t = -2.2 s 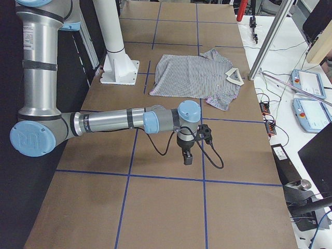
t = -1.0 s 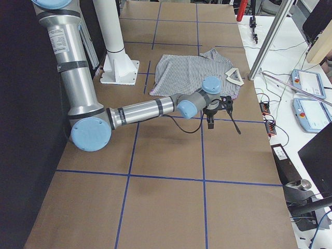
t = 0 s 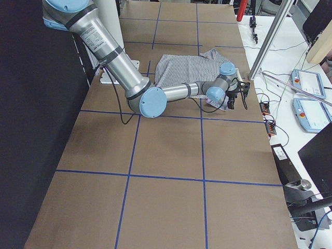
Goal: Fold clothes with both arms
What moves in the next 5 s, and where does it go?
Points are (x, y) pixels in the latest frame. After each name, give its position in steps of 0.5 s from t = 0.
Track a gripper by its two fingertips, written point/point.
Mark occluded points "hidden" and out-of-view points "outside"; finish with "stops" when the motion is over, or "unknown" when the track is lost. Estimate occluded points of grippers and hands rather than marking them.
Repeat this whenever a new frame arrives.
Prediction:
robot's right gripper: (235, 98)/(232, 109) (232, 101)/(229, 110) (229, 106)/(227, 113) (228, 110)/(227, 112) (227, 109)/(227, 109) (227, 104)/(226, 107) (227, 98)/(228, 107) (225, 99)/(229, 107) (226, 103)/(229, 109) (226, 107)/(228, 110) (228, 105)/(228, 105)

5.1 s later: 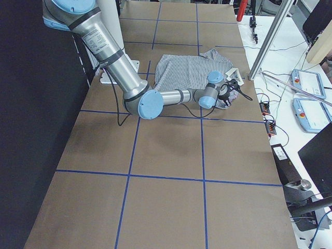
robot's left gripper: outside outside outside outside outside (205, 2)/(202, 4) (209, 23)/(207, 26) (213, 40)/(212, 44) (214, 46)/(212, 49) (214, 49)/(213, 51) (215, 50)/(215, 50)
robot's right gripper: (228, 103)/(228, 103) (217, 85)/(217, 85) (219, 79)/(219, 79) (218, 81)/(219, 83) (221, 76)/(224, 83) (216, 76)/(218, 86) (209, 81)/(211, 93) (208, 86)/(209, 99) stops

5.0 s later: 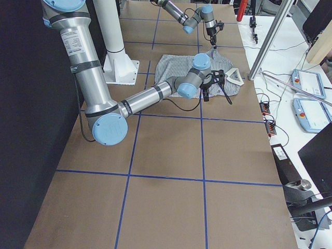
robot's left gripper: (215, 50)/(215, 50) (214, 57)/(214, 57) (217, 64)/(217, 64) (214, 57)/(214, 59) (204, 50)/(203, 52) (203, 50)/(202, 52) (203, 50)/(202, 52) (203, 50)/(202, 53) (203, 50)/(202, 53) (203, 50)/(202, 53) (195, 47)/(195, 49)
robot's right gripper: (206, 86)/(207, 100) (206, 87)/(207, 100) (206, 89)/(207, 102) (206, 80)/(204, 93) (179, 77)/(174, 88) (157, 85)/(150, 93) (154, 88)/(148, 95) (154, 90)/(149, 96) (155, 92)/(151, 96) (154, 94)/(153, 94) (154, 89)/(153, 89)

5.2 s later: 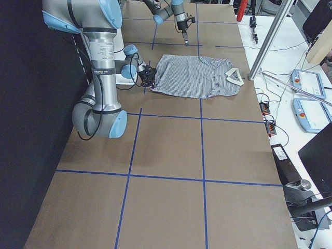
striped polo shirt: (195, 77) (195, 77) (195, 77) (195, 77) (195, 77) (194, 77) (190, 75) (190, 75) (197, 76) (202, 77) (205, 77)
robot's left gripper: (182, 44)/(182, 46) (165, 49)/(166, 51) (163, 52)/(164, 56) (163, 55)/(164, 58) (163, 56)/(164, 58) (165, 57)/(165, 58) (163, 50)/(163, 50) (158, 44)/(158, 44) (166, 46)/(166, 46) (193, 47)/(193, 47) (209, 50)/(209, 50)
robot's right gripper: (154, 88)/(153, 88) (154, 88)/(154, 88) (154, 89)/(154, 89) (154, 89)/(154, 89) (154, 89)/(154, 89) (154, 89)/(154, 89) (153, 90)/(153, 90) (149, 85)/(149, 85) (163, 79)/(163, 79) (198, 81)/(198, 81) (223, 87)/(223, 87)

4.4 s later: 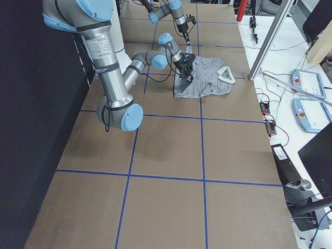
striped polo shirt: (202, 77) (205, 77) (207, 77) (210, 77) (210, 76) (210, 76) (210, 76) (210, 76) (210, 76) (209, 76) (206, 76)
robot's left gripper: (189, 46)/(189, 46) (207, 49)/(207, 50) (213, 52)/(213, 52) (214, 52)/(214, 52) (215, 51)/(215, 52) (216, 47)/(218, 49) stops
robot's right gripper: (192, 79)/(191, 79) (220, 86)/(220, 86) (227, 89)/(227, 89) (228, 88)/(227, 89) (228, 87)/(226, 90) (218, 81)/(215, 86) (198, 84)/(194, 91) (194, 90)/(190, 96) (193, 92)/(189, 97) (191, 94)/(191, 94) (185, 91)/(185, 91)

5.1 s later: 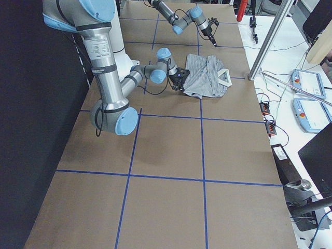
striped polo shirt: (205, 76) (181, 84) (164, 89) (164, 89) (164, 89) (165, 89) (166, 88) (167, 88) (176, 83) (188, 77) (189, 77)
robot's left gripper: (215, 45)/(217, 47) (211, 45)/(212, 47) (193, 51)/(194, 52) (173, 57)/(175, 59) (170, 61)/(172, 64) (172, 63)/(173, 66) (172, 64)/(173, 66) (177, 63)/(177, 63) (202, 58)/(202, 58) (220, 60)/(220, 60) (219, 57)/(221, 59)
robot's right gripper: (179, 90)/(179, 90) (140, 88)/(140, 88) (130, 84)/(127, 87) (154, 75)/(145, 83) (158, 77)/(149, 86) (158, 78)/(149, 86) (158, 79)/(149, 87) (159, 78)/(149, 86) (163, 74)/(154, 82) (170, 69)/(160, 78) (177, 66)/(169, 75)

